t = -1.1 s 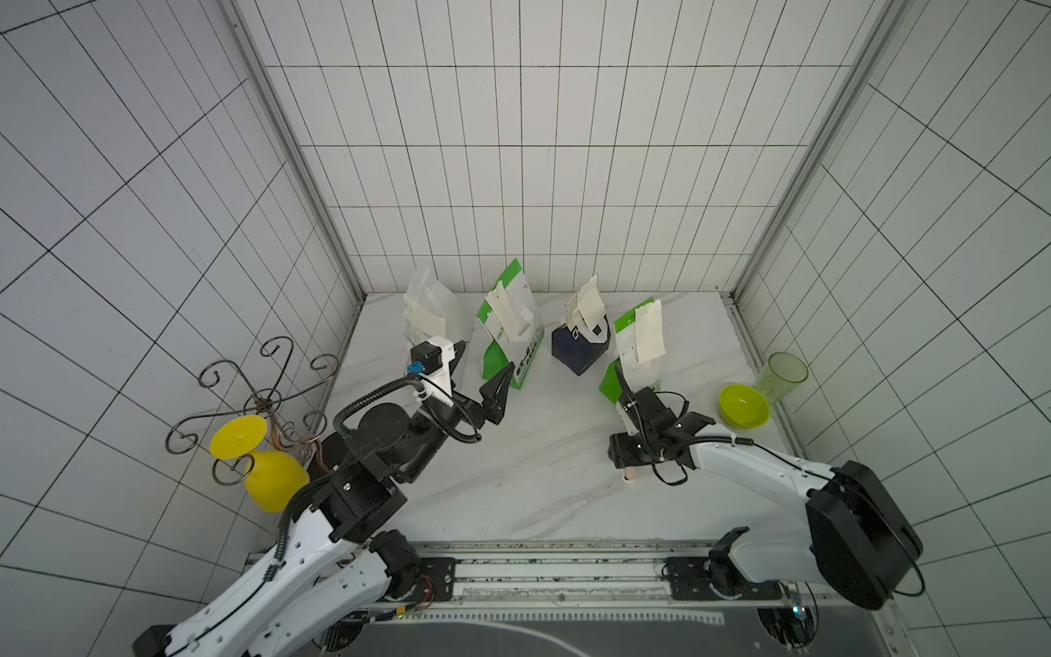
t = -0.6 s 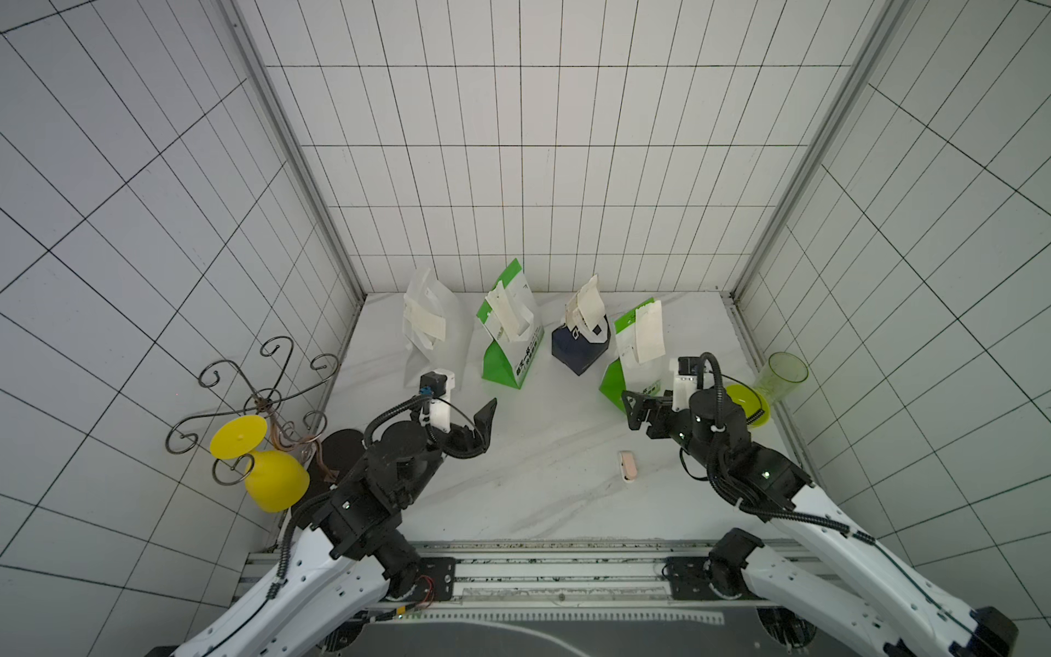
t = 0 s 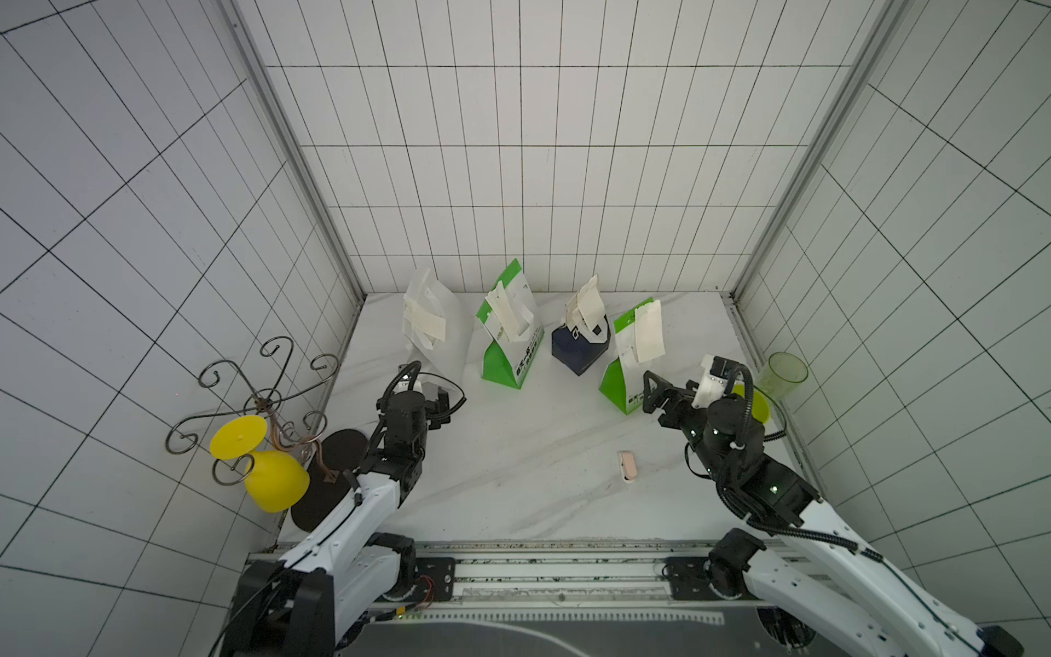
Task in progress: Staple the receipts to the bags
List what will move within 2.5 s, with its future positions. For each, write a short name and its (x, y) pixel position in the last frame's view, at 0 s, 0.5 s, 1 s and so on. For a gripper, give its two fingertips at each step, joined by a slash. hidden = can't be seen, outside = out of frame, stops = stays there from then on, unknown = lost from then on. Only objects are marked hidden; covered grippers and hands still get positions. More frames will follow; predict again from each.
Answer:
robot's left gripper: (394, 396)/(437, 391) (396, 375)/(436, 372) (408, 379)/(447, 377) (403, 375)/(442, 371) stops
robot's right gripper: (646, 374)/(686, 383) (663, 365)/(706, 380) (703, 359)/(747, 381) (703, 376)/(747, 390) (690, 380)/(732, 390) (689, 379)/(731, 389)

